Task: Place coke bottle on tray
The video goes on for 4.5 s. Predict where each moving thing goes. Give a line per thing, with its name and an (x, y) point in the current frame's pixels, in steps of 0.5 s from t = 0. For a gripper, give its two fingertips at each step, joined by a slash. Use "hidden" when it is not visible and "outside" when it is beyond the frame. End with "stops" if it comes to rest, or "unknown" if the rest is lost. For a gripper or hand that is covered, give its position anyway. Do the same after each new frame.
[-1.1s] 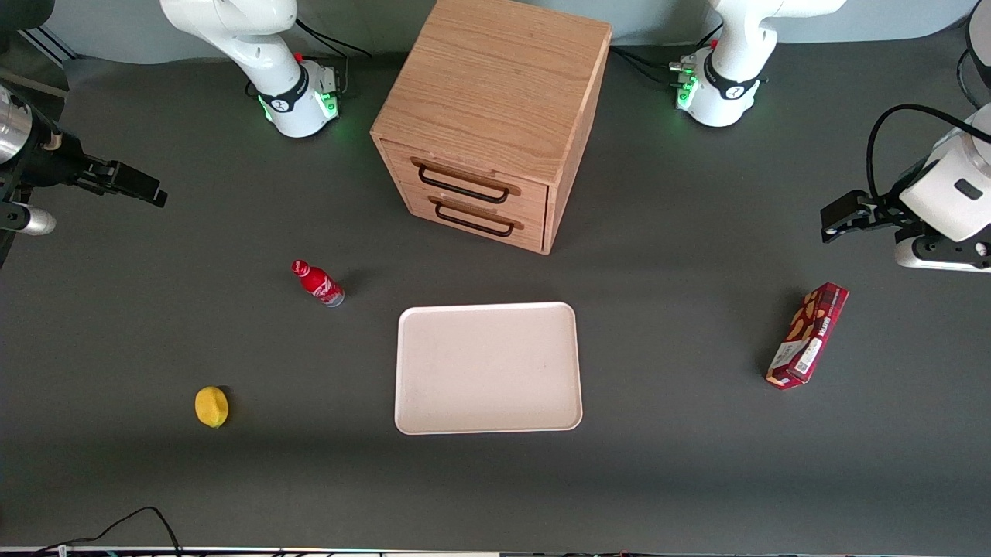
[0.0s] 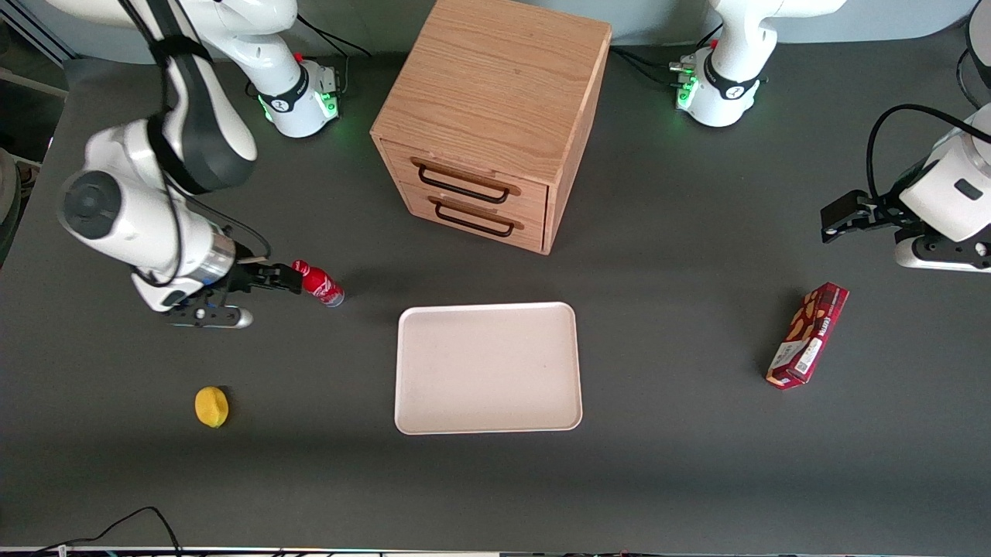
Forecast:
red coke bottle: (319, 285) (319, 285) (320, 286) (333, 316) (346, 346) (359, 375) (379, 393) (402, 407) stops
left gripper: (300, 288)/(300, 274) (330, 280)/(334, 268) (316, 274)/(321, 260) (326, 309)/(331, 295) (335, 343)/(340, 331) (345, 378)/(350, 366) (365, 395)/(372, 384) (390, 410)/(396, 399) (355, 380)/(361, 367) (327, 357)/(333, 344)

